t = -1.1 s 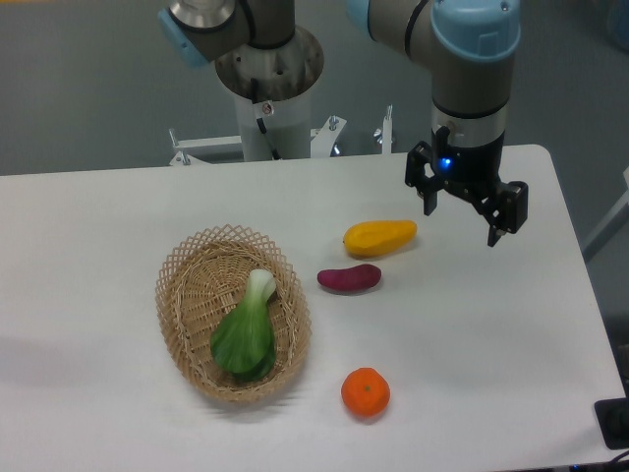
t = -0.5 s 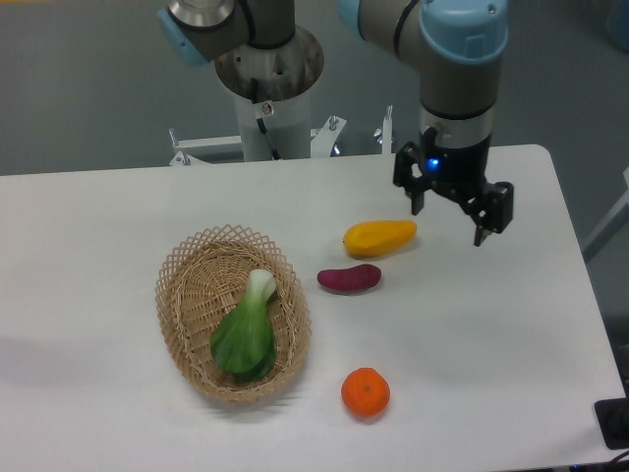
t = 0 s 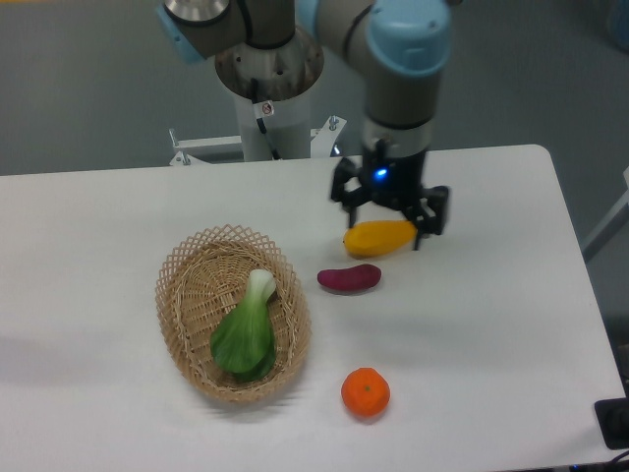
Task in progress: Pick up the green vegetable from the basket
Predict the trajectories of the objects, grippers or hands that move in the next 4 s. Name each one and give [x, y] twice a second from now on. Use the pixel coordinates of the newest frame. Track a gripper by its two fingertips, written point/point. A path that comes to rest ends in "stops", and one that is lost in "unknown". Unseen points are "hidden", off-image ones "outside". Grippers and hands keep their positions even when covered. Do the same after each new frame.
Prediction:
green bok choy: [246, 331] [246, 331] [246, 331] [246, 331] [246, 331] [249, 332] [276, 333] [302, 335] [323, 336]
gripper: [415, 240]/[355, 220] [312, 272]/[259, 253] [288, 294]/[240, 274] [281, 298]/[235, 278] [281, 301]/[236, 281] [269, 298]/[249, 289] [267, 298]/[252, 292] [281, 301]/[265, 295] [370, 287]/[352, 280]

